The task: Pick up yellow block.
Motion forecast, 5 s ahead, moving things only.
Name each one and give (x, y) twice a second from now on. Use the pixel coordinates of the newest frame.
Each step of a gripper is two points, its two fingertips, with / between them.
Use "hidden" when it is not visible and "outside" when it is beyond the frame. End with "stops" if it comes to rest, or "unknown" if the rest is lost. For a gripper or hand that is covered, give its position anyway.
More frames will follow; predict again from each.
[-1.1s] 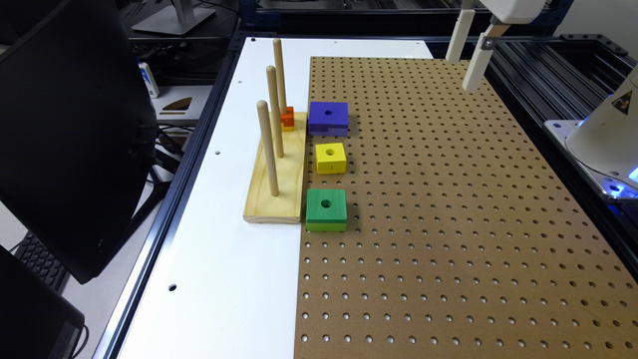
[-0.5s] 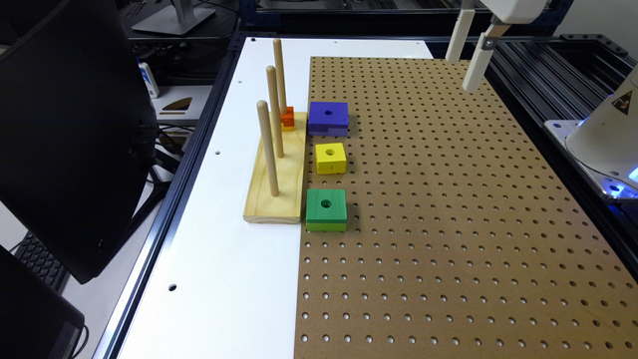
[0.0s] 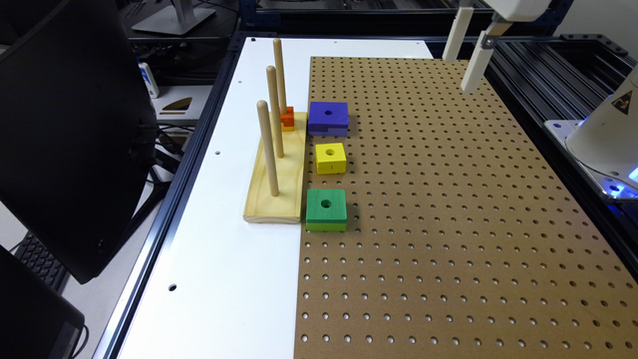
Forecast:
white robot gripper: (468, 91)/(449, 59) (445, 88)/(429, 57) (415, 96)/(402, 64) (395, 98)/(384, 66) (372, 104)/(364, 72) (357, 109)/(351, 76) (350, 117)/(344, 83) (346, 137)/(340, 103) (343, 153)/(339, 118) (341, 160)/(337, 125) (338, 164)/(335, 129)

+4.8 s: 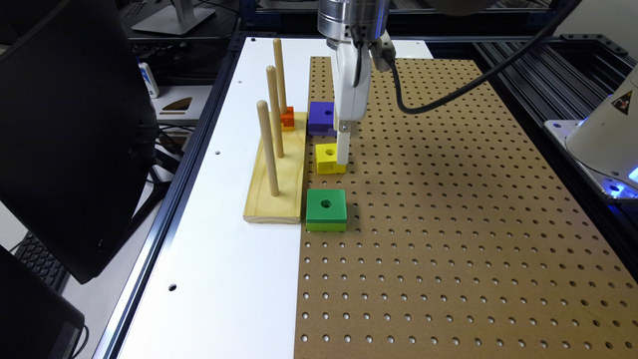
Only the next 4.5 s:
yellow block: (331, 159) (331, 159) (331, 159) (331, 159) (329, 159) (329, 159) (329, 152) (330, 139) (332, 114) (334, 98)
white robot gripper: (342, 163)/(338, 128) (331, 166)/(329, 131) (326, 173)/(325, 138) (326, 176)/(325, 143) (325, 177)/(325, 150) (325, 177)/(325, 152) (324, 171)/(324, 145) (325, 158)/(324, 132) (327, 133)/(326, 108) (329, 118)/(328, 92)

